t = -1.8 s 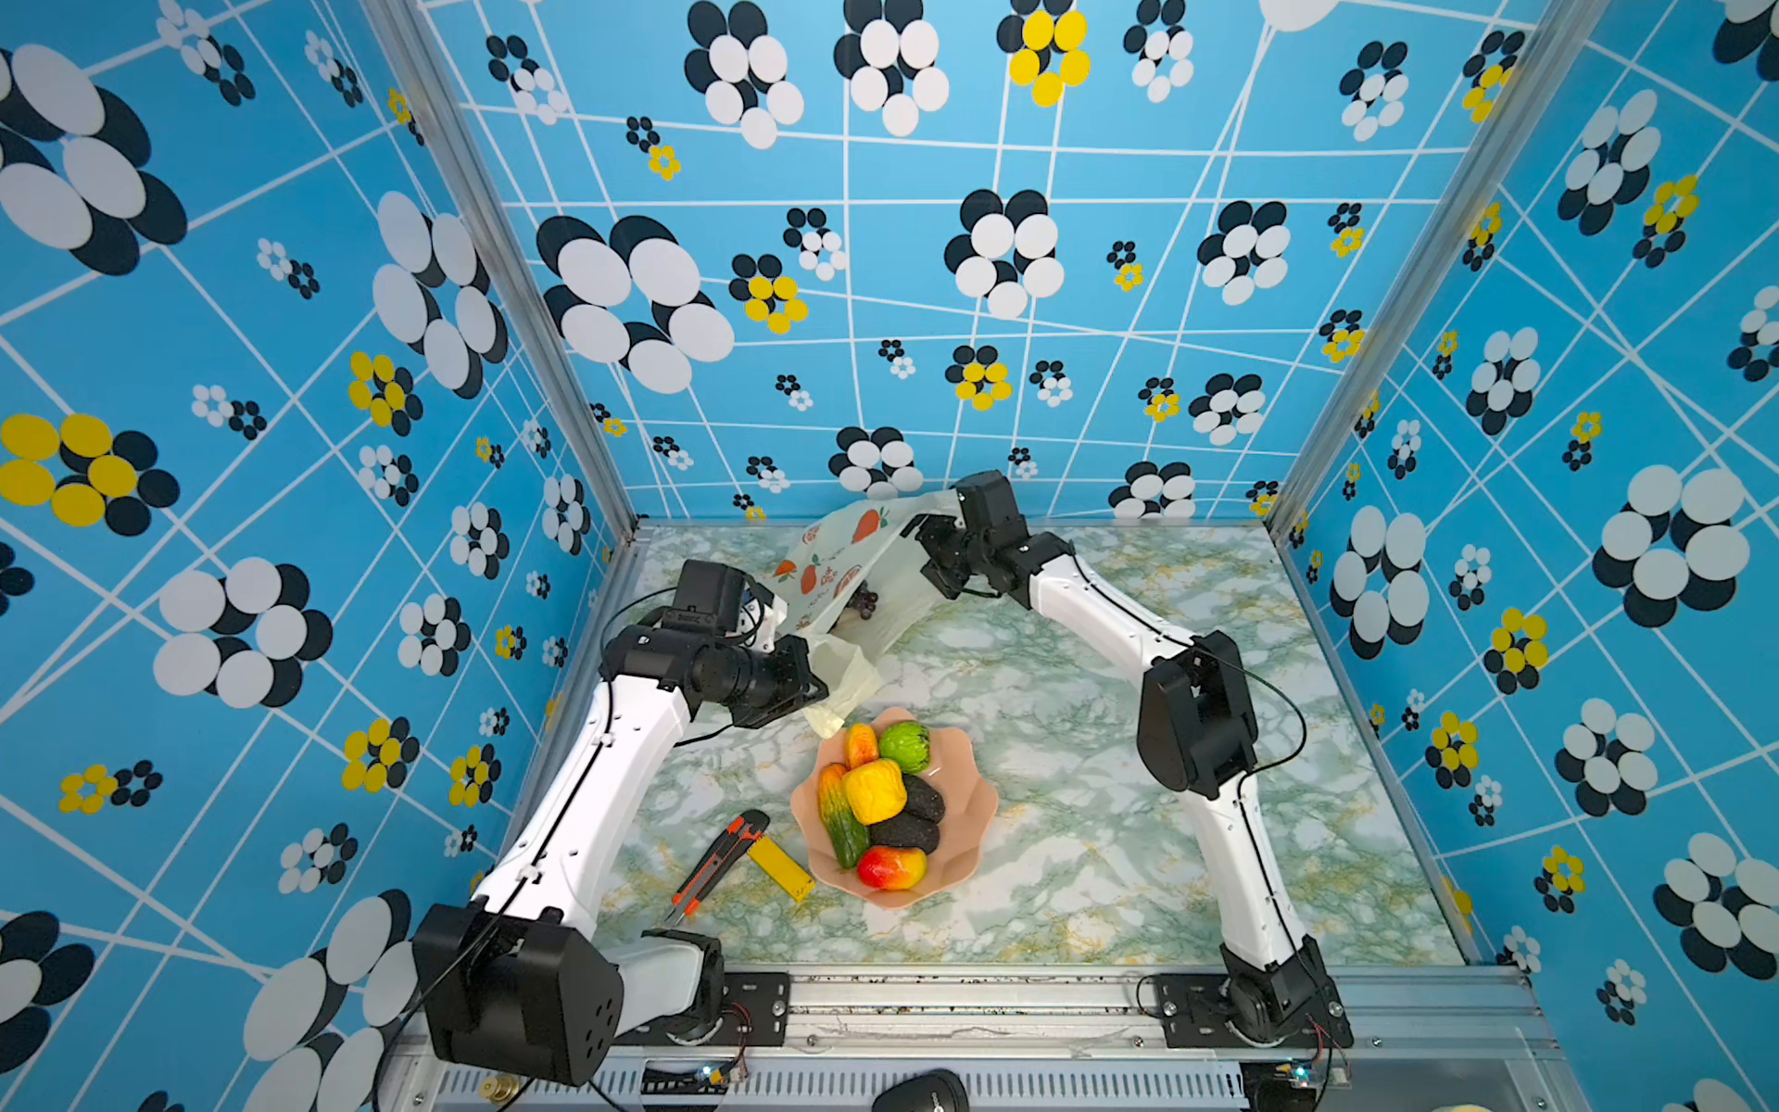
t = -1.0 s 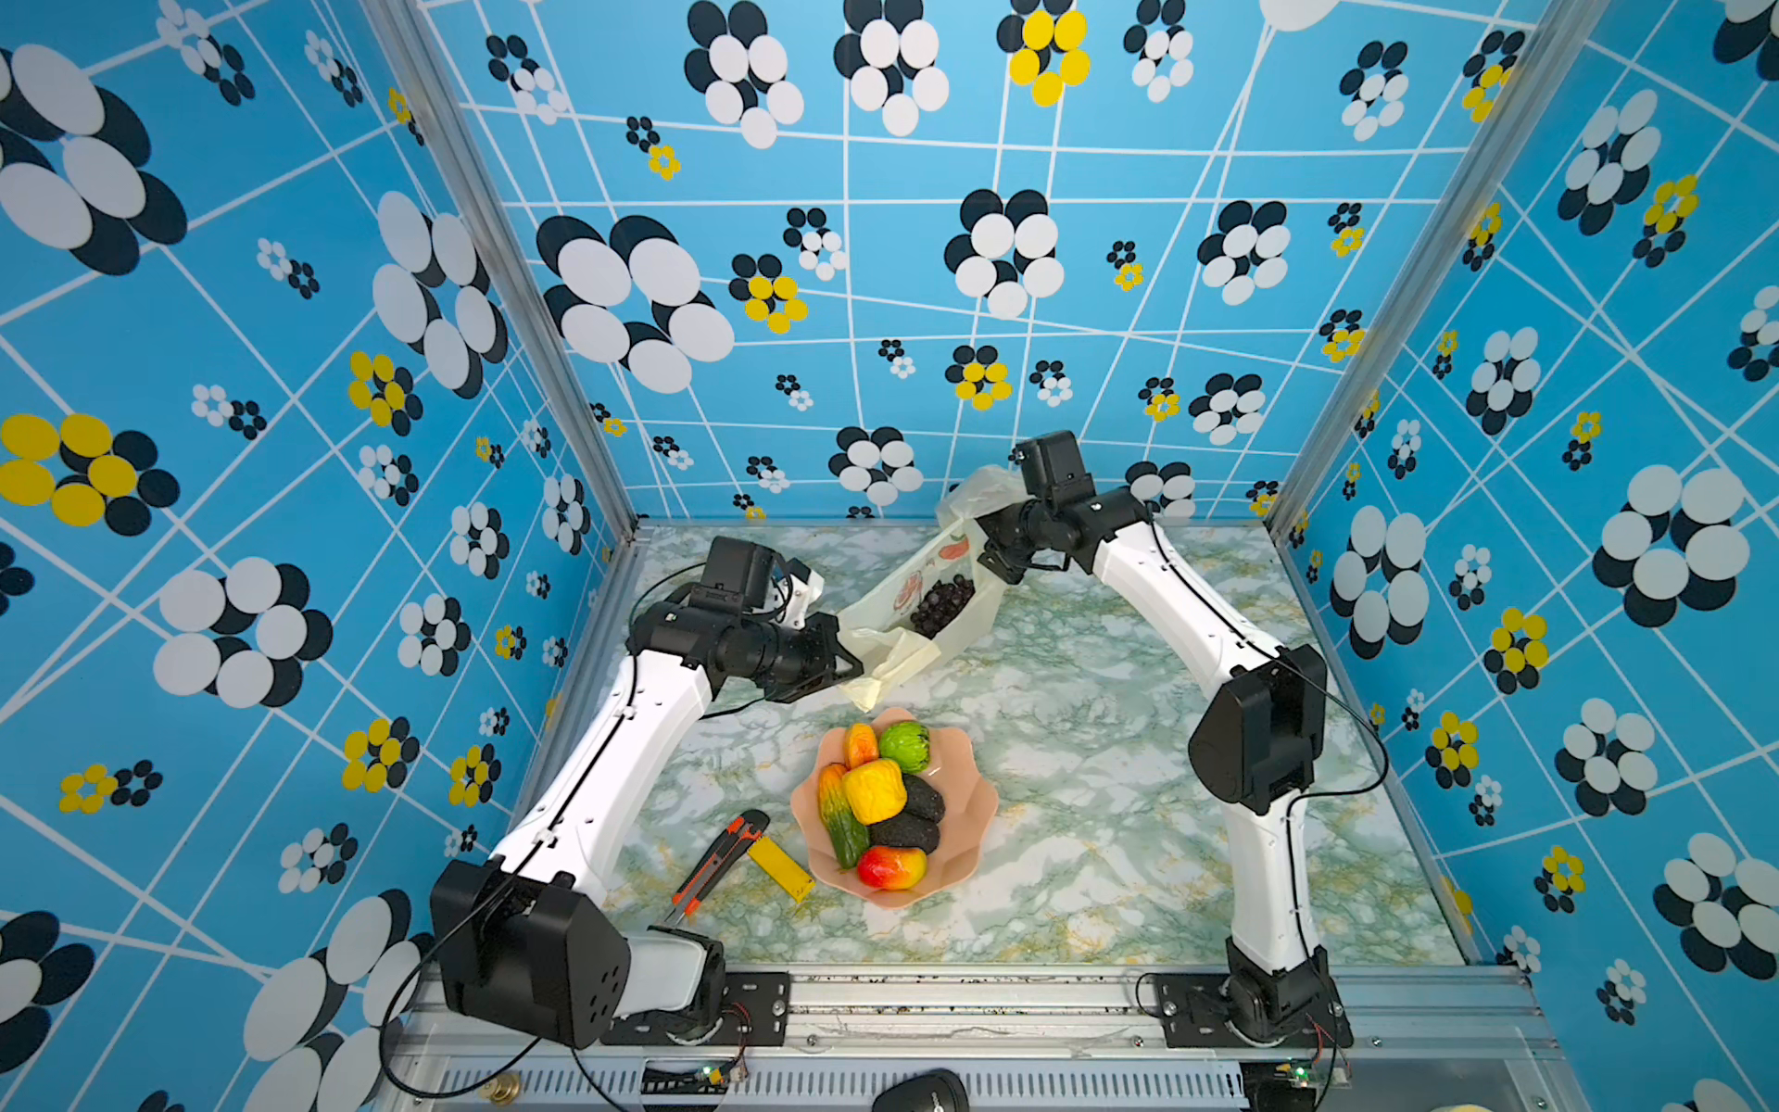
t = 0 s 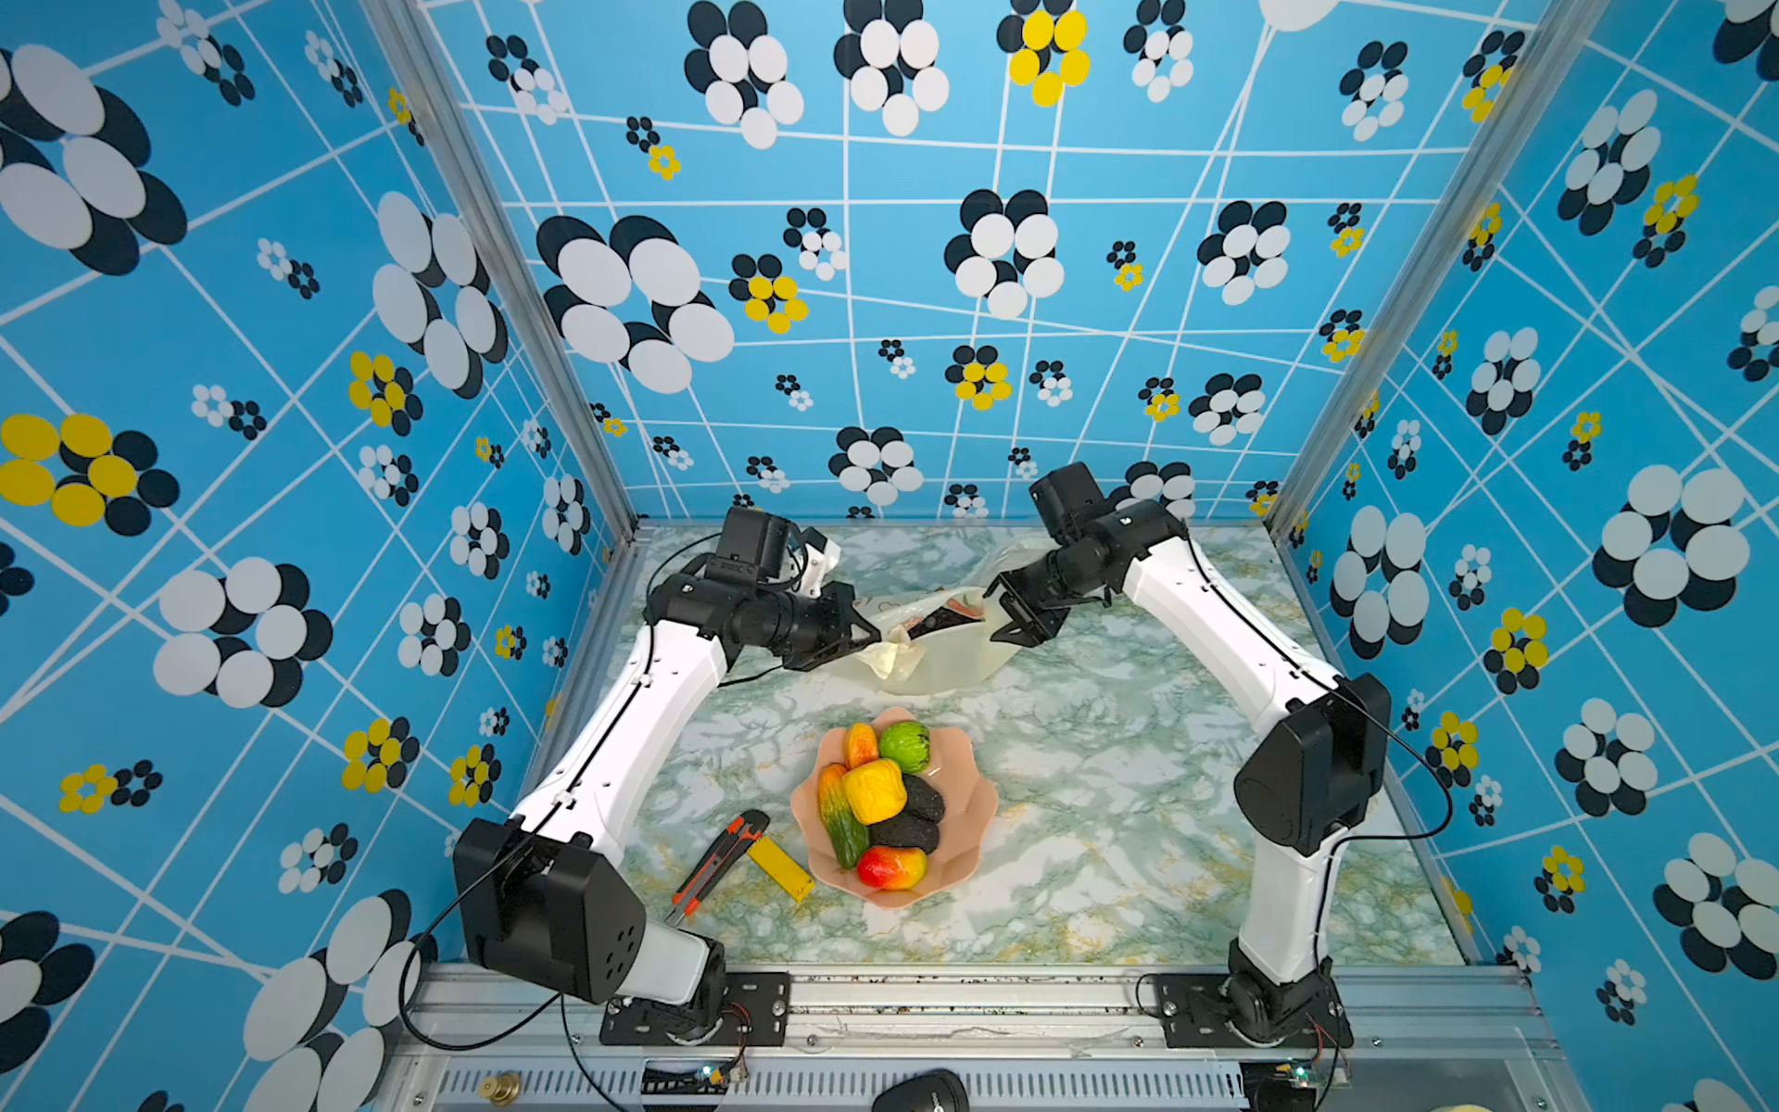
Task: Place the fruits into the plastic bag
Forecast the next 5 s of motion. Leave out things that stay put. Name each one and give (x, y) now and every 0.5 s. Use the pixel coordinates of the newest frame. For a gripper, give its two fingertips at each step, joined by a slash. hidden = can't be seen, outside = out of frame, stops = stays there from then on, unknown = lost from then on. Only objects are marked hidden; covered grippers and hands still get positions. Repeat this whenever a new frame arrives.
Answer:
translucent plastic bag: (937, 631) (931, 598) (936, 609) (939, 598) (928, 595) (937, 592) (937, 627) (950, 609) (951, 521) (913, 509) (926, 509)
dark grape bunch: (942, 620) hidden hidden hidden hidden hidden hidden hidden hidden hidden (884, 562)
left gripper: (884, 634)/(881, 639) (864, 575)/(862, 581) (885, 573)/(883, 579) (854, 559)/(851, 565) (858, 560)/(856, 566) (864, 570)/(862, 575) (864, 570)/(862, 575) (876, 563)/(873, 569) (863, 479)/(860, 485) (875, 548)/(872, 553) (874, 594)/(871, 600)
right gripper: (984, 589)/(990, 639) (998, 539)/(1017, 584) (1009, 549)/(1024, 581) (1018, 557)/(1026, 590) (973, 570)/(966, 608) (973, 537)/(992, 562) (924, 601)/(937, 643) (952, 543)/(955, 590) (964, 359)/(951, 408) (929, 486)/(941, 534) (958, 584)/(997, 638)

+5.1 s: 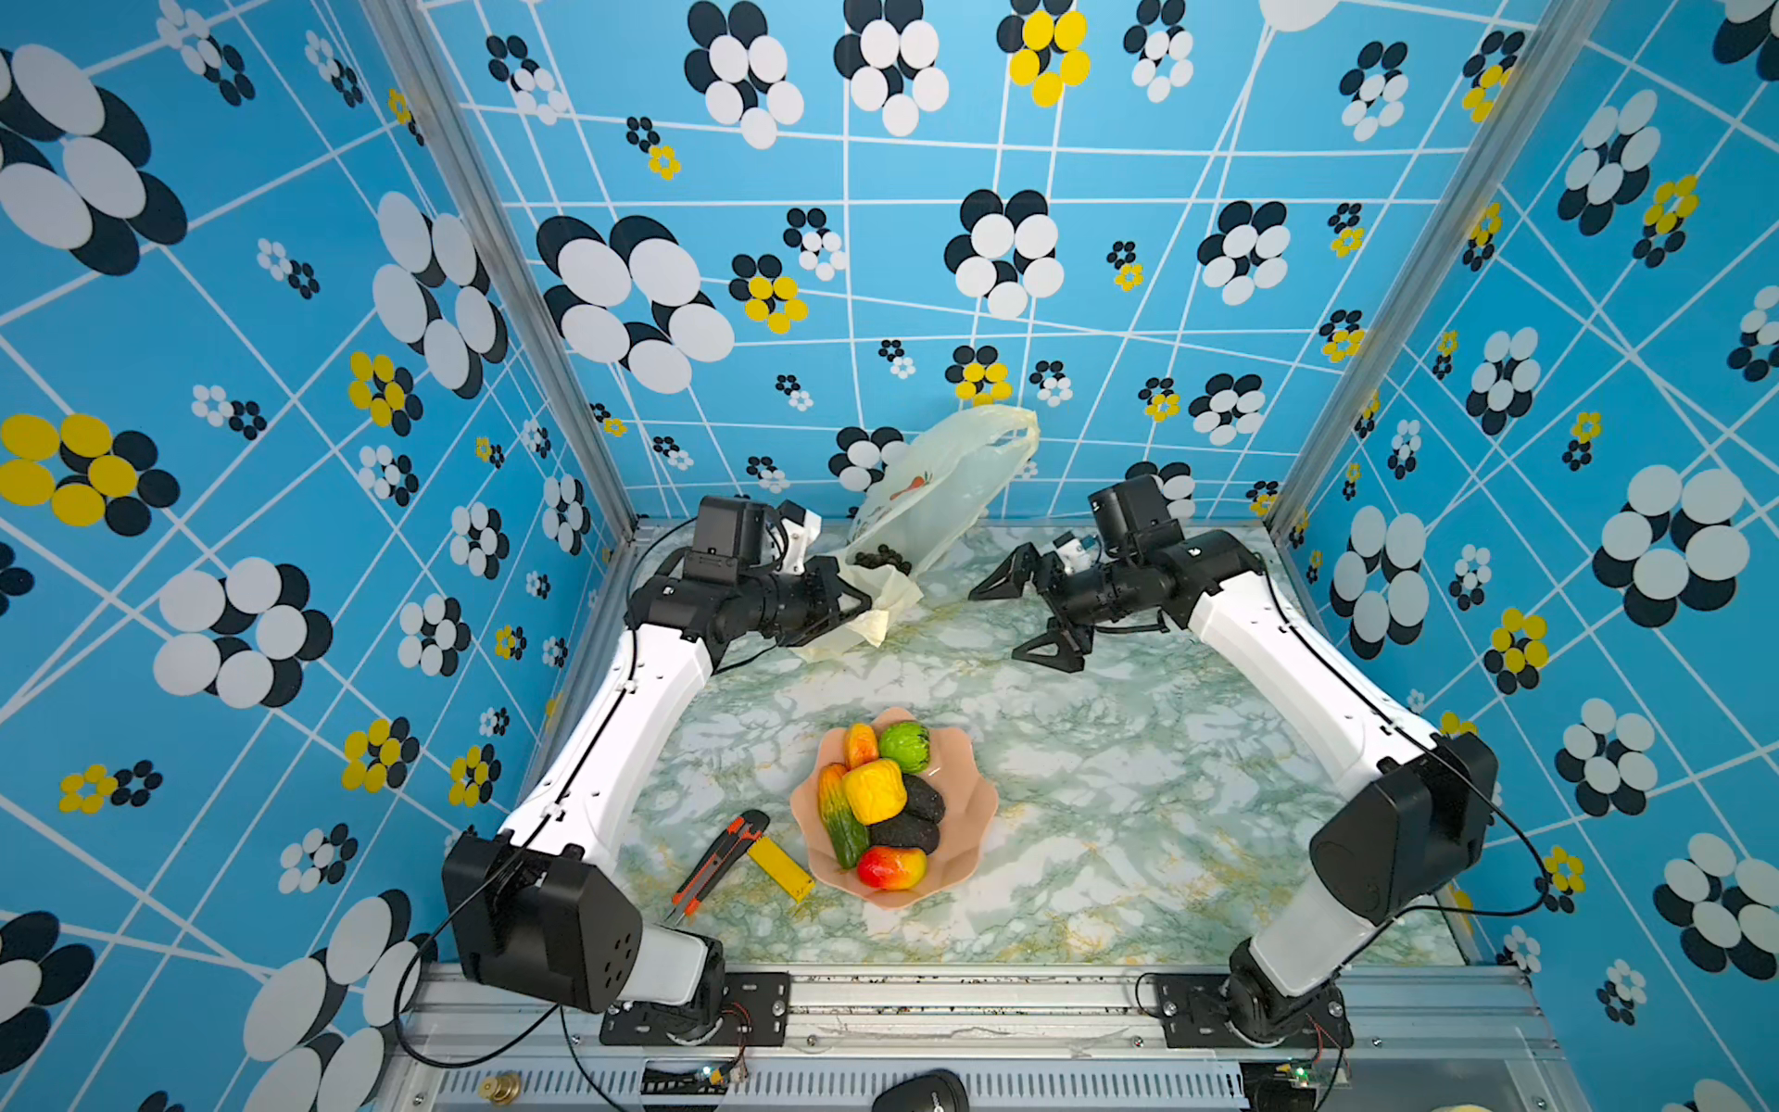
yellow fruit: (876, 790) (876, 790) (876, 790) (876, 790) (876, 790) (876, 792) (876, 795) (876, 797) (883, 800) (912, 749) (958, 617)
left gripper: (873, 600)/(870, 606) (878, 623)/(875, 629) (880, 638)/(877, 644) (876, 642)/(873, 647) (873, 645)/(870, 651) (864, 639)/(862, 645) (867, 642)/(864, 648) stops
right gripper: (967, 598)/(1012, 653) (964, 587)/(1013, 627) (944, 615)/(990, 648) (900, 700)/(928, 741) (859, 770)/(876, 815) (842, 770)/(906, 803) (840, 778)/(912, 803) (846, 785)/(907, 806) (857, 792)/(914, 808) (897, 728)/(916, 756) (951, 592)/(950, 622)

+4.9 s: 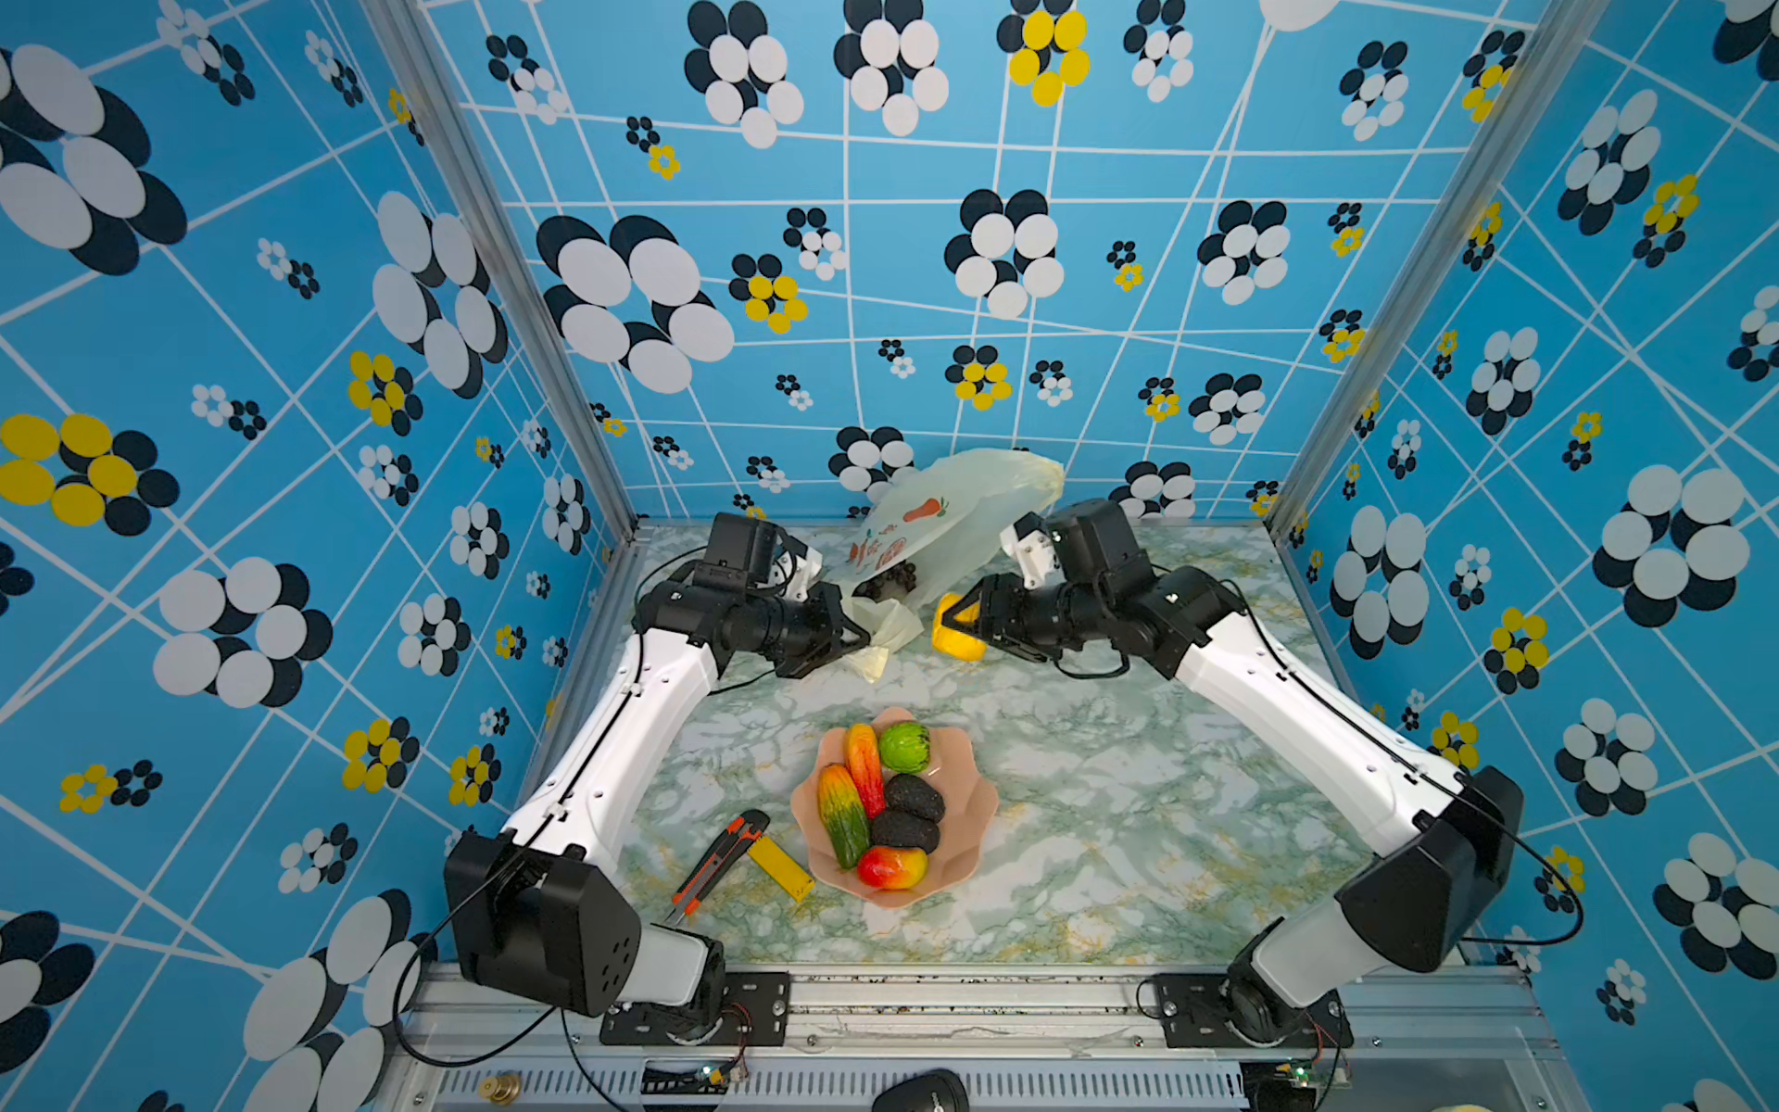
yellow fruit: (962, 628) (945, 570) (931, 595) (926, 595) (892, 606) stops
left gripper: (873, 637)/(870, 642) (903, 631)/(901, 637) (906, 645)/(903, 651) (915, 662)/(912, 667) (898, 648)/(895, 653) (890, 646)/(887, 651) (885, 649)/(882, 655) stops
right gripper: (953, 603)/(953, 634) (942, 545)/(937, 573) (926, 573)/(937, 600) (928, 573)/(942, 606) (915, 542)/(923, 587) (954, 568)/(947, 604) (983, 635)/(967, 680) (1004, 728)/(984, 795) (950, 721)/(946, 779) (903, 717)/(912, 773) (889, 714)/(903, 767)

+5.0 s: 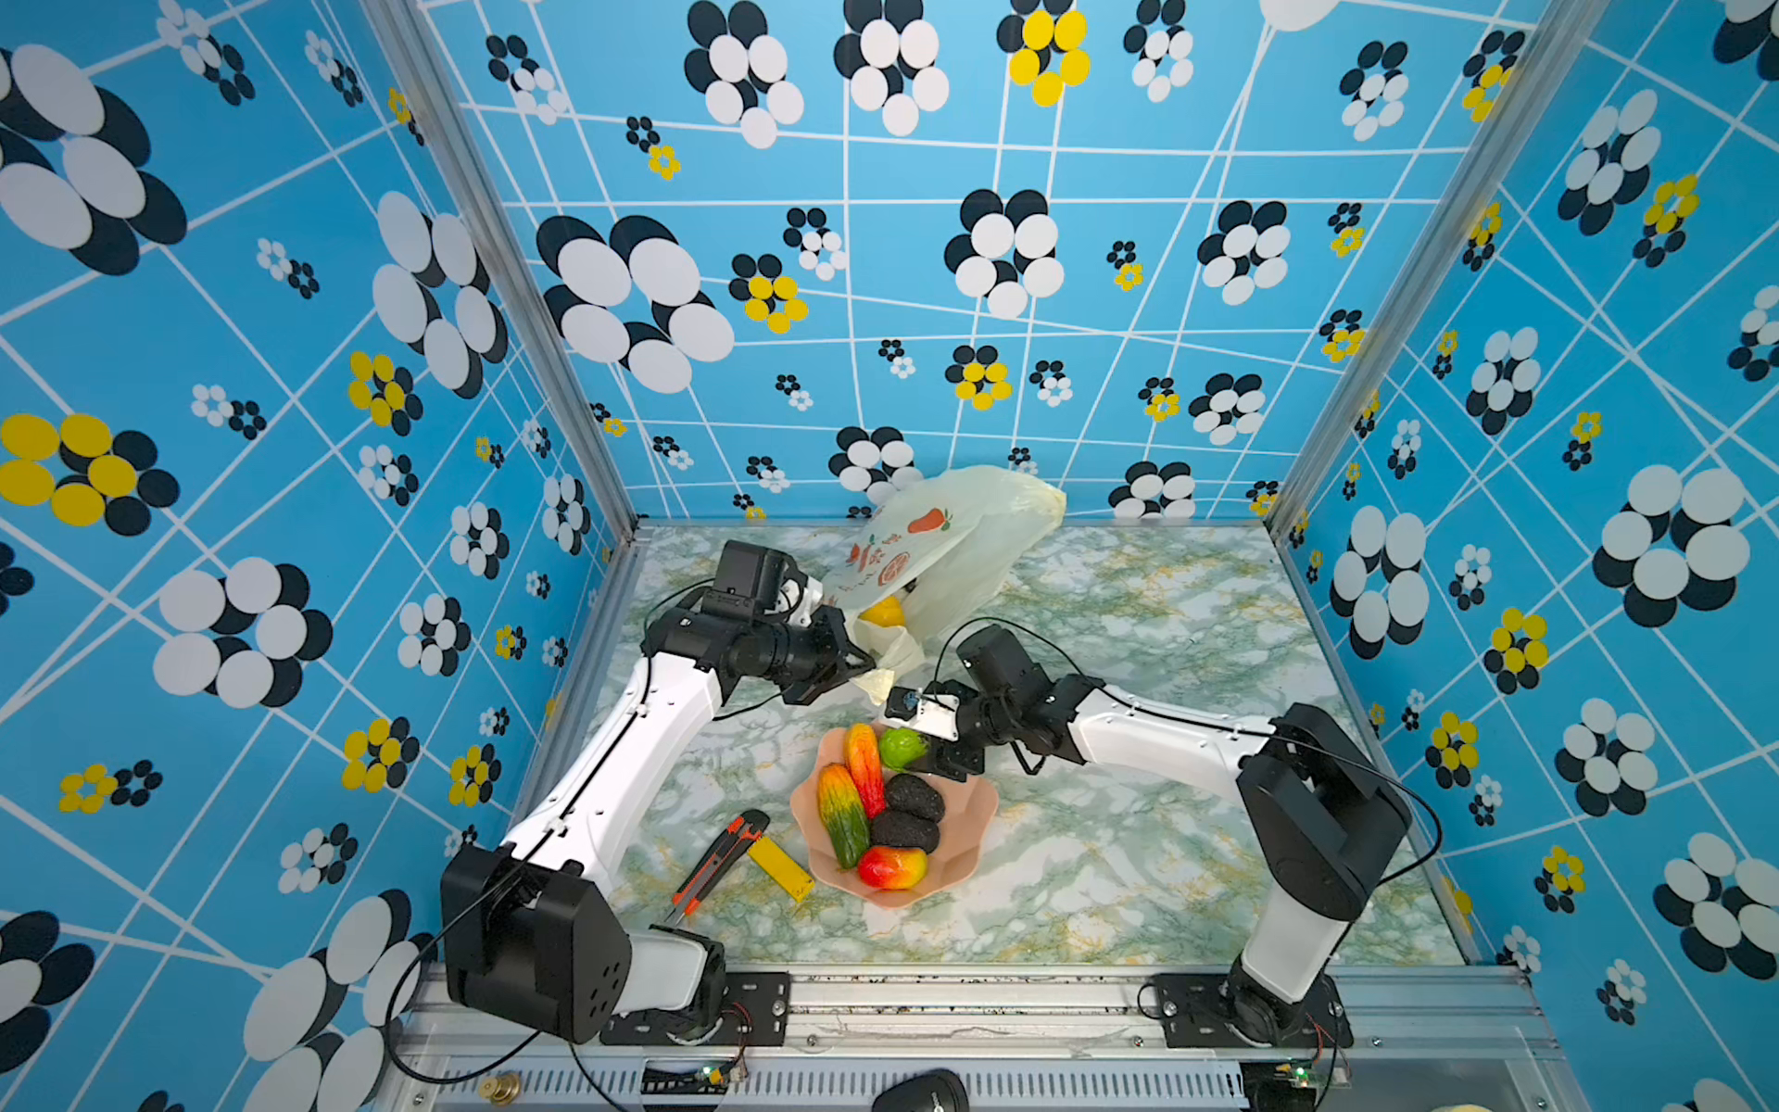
translucent plastic bag: (945, 559) (944, 559) (942, 559) (942, 562) (943, 564) (945, 568) (944, 571) (938, 577) (935, 582) stops
round green fruit: (903, 742) (902, 739) (903, 734) (927, 724) (964, 684) (970, 618) (945, 604) (920, 608) (905, 632) (897, 648) (895, 648)
right gripper: (889, 714)/(903, 767) (886, 716)/(902, 763) (887, 714)/(902, 756) (923, 703)/(922, 743) (975, 661)/(955, 696) (982, 599)/(960, 626) (953, 584)/(937, 609) (926, 586)/(916, 611) (915, 573)/(907, 602) (929, 575)/(915, 602) (973, 625)/(946, 650)

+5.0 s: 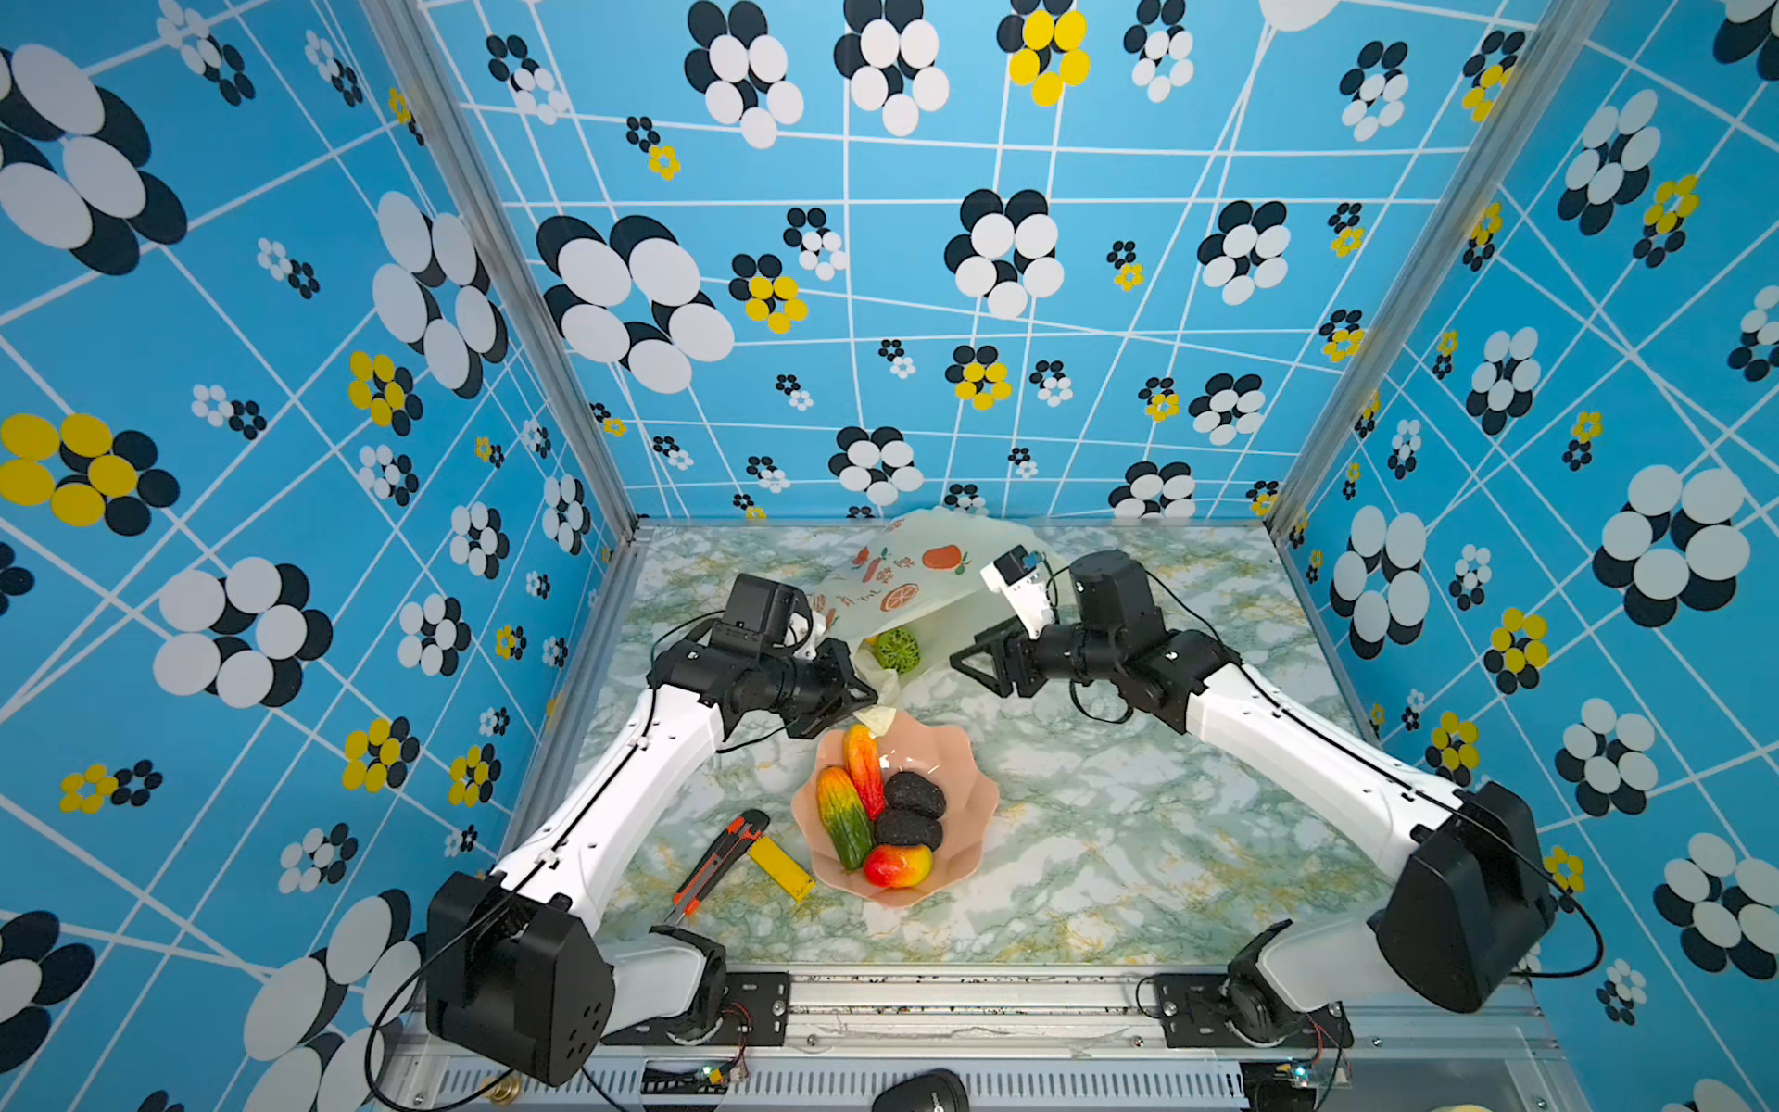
dark avocado: (915, 798) (915, 798) (915, 798) (914, 797) (913, 791) (925, 773) (937, 753) (939, 705) (942, 657) (940, 653) (946, 616)
right gripper: (978, 637)/(951, 662) (945, 806)/(959, 876) (901, 784)/(917, 834) (890, 773)/(906, 814) (893, 774)/(909, 810) (910, 753)/(916, 791) (926, 731)/(923, 770) (931, 683)/(927, 720) (936, 635)/(931, 671) (932, 633)/(929, 667) (931, 602)/(926, 635)

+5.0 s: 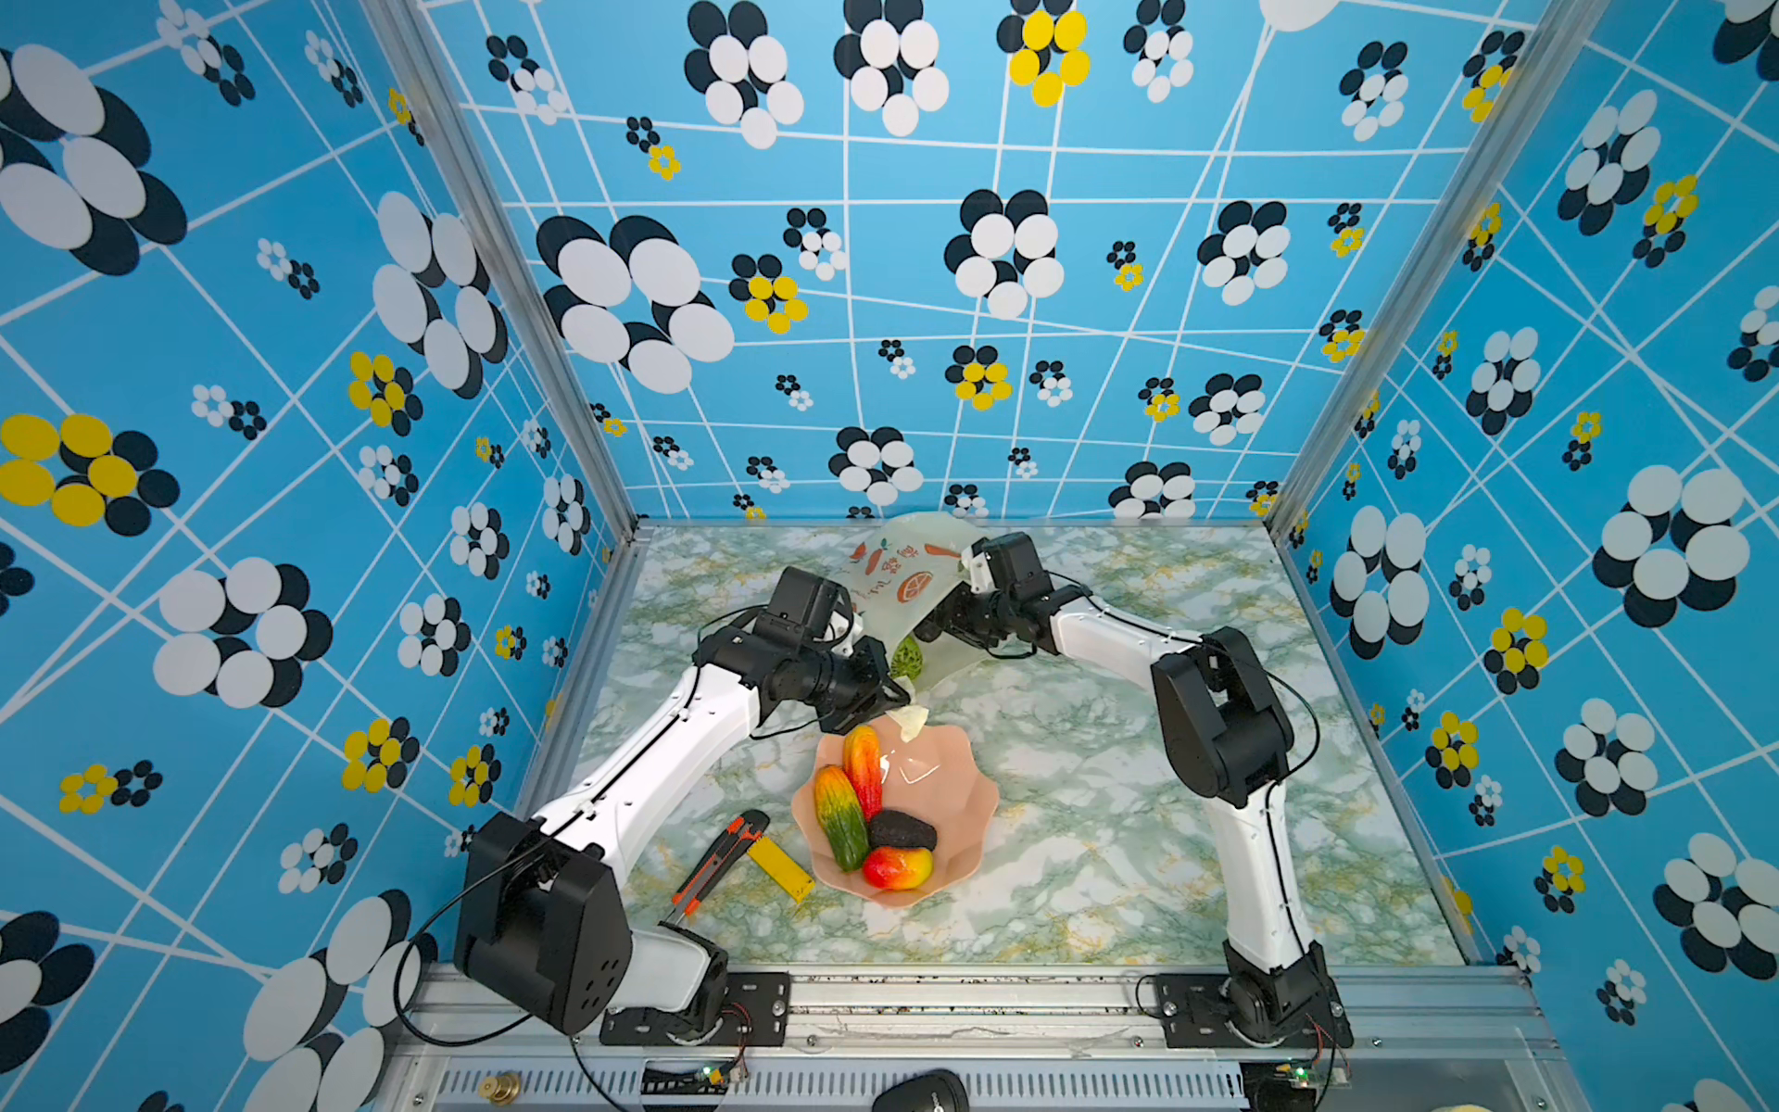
dark avocado: (945, 617) (953, 599) hidden hidden (918, 635) stops
dark avocado: (903, 831) (903, 831) (903, 831) (903, 831) (903, 831) (903, 831) (903, 831) (905, 833) (911, 829) (921, 818) (937, 783)
left gripper: (915, 698)/(912, 703) (915, 695)/(912, 701) (910, 691)/(907, 696) (906, 685)/(903, 690) (902, 673)/(899, 679) (895, 667)/(892, 673) (882, 667)/(879, 673) stops
right gripper: (931, 603)/(926, 637) (936, 580)/(936, 613) (949, 595)/(937, 624) (963, 622)/(940, 646) (973, 705)/(951, 730) (942, 780)/(944, 817) (898, 811)/(926, 846) (881, 821)/(923, 848) (883, 822)/(931, 848) (895, 810)/(938, 841) (919, 768)/(945, 808)

